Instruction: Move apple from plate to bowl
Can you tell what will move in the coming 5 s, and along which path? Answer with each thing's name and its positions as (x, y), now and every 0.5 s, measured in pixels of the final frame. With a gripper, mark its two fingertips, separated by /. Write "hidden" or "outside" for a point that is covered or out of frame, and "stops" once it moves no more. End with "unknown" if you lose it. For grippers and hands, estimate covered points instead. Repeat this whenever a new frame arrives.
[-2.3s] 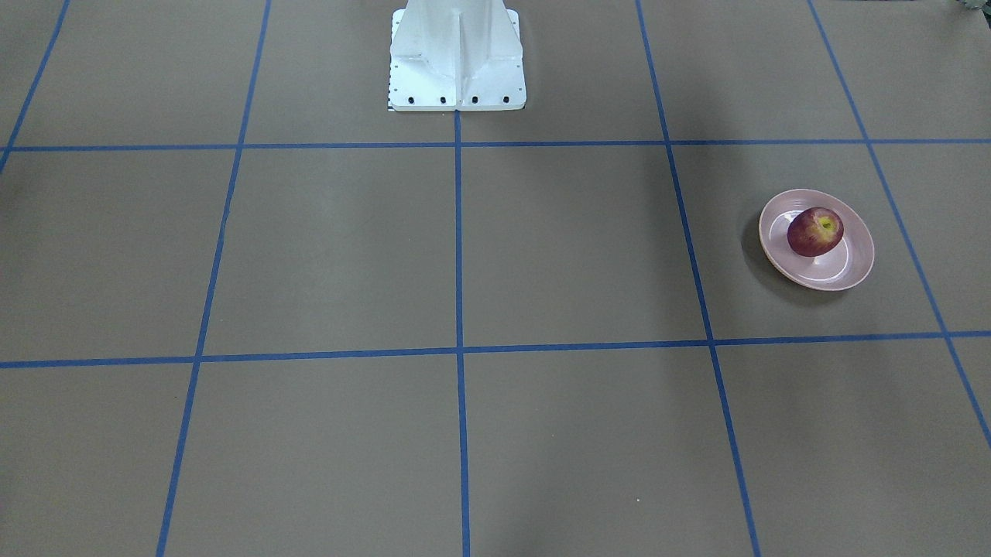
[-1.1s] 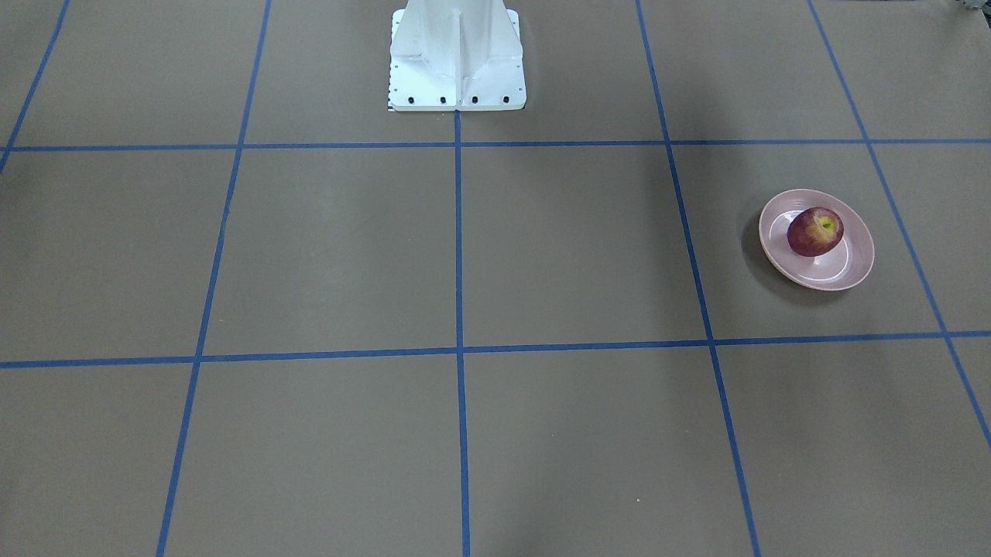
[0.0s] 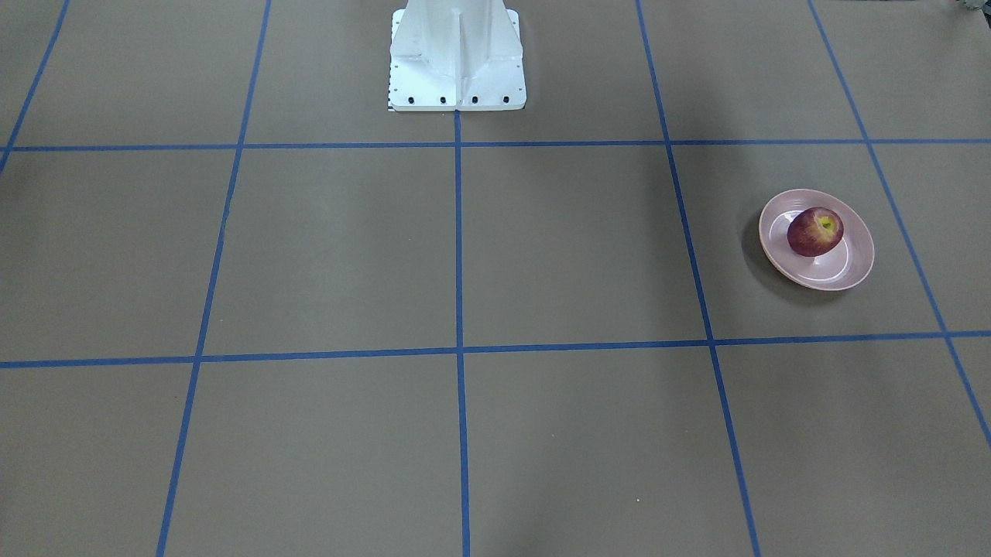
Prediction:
small pink bowl: hidden hidden hidden hidden hidden (86, 356) (327, 301) (427, 287) (466, 290) stops
robot's right gripper: outside outside outside outside outside (68, 360)/(65, 361) (319, 298)/(316, 298) (424, 279)/(421, 278) (436, 288)/(433, 287) (455, 292)/(426, 285) (427, 306)/(364, 295)

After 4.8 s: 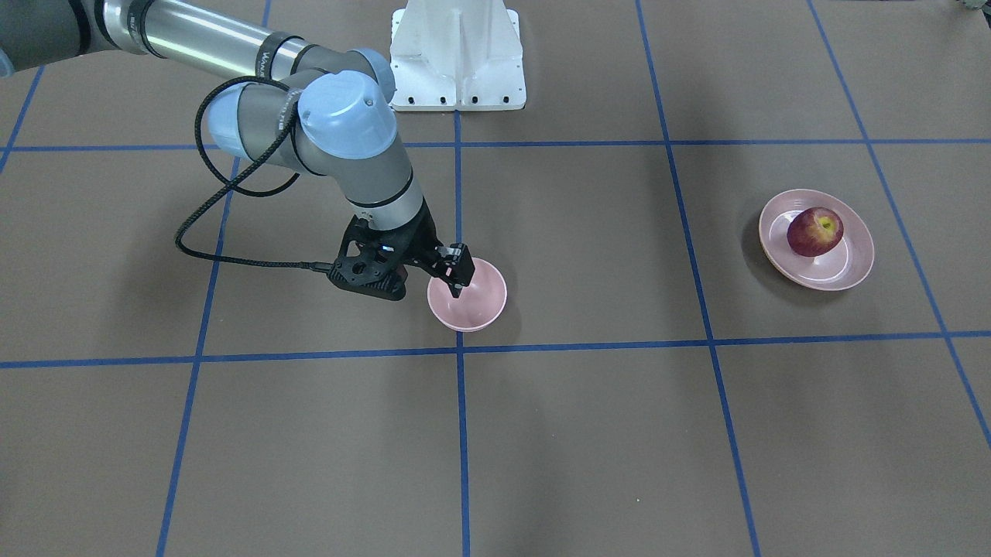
red apple: (815, 232) (815, 232) (815, 232) (815, 232) (815, 232) (815, 232) (815, 232) (800, 235) (770, 242) (608, 264) (518, 278)
robot's left gripper: outside outside outside/(962, 181) (942, 223)/(884, 205) (876, 237)/(823, 222) (848, 245)/(797, 230) (838, 246)/(789, 232) (828, 250)/(788, 237) (787, 257)/(744, 247) (643, 274)/(597, 273) (511, 289)/(463, 295)
robot's right gripper: (454, 298)/(405, 288) (336, 330)/(264, 323) (128, 362)/(46, 368) outside outside stops

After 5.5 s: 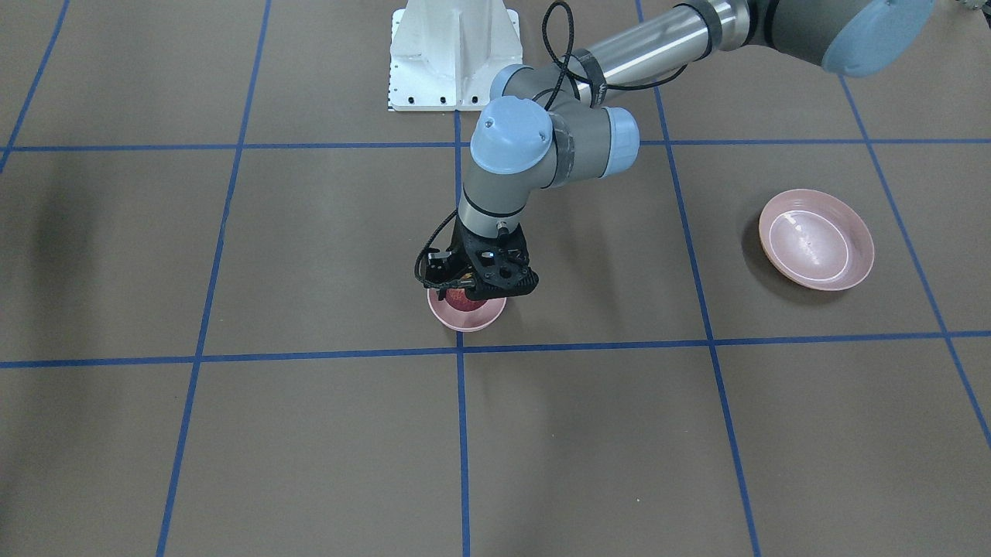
robot's left gripper: (488, 297)/(442, 302) (492, 296)/(439, 301) (511, 288)/(455, 290) (651, 279)/(593, 271) (859, 271)/(794, 255) outside/(972, 209) outside outside outside stops

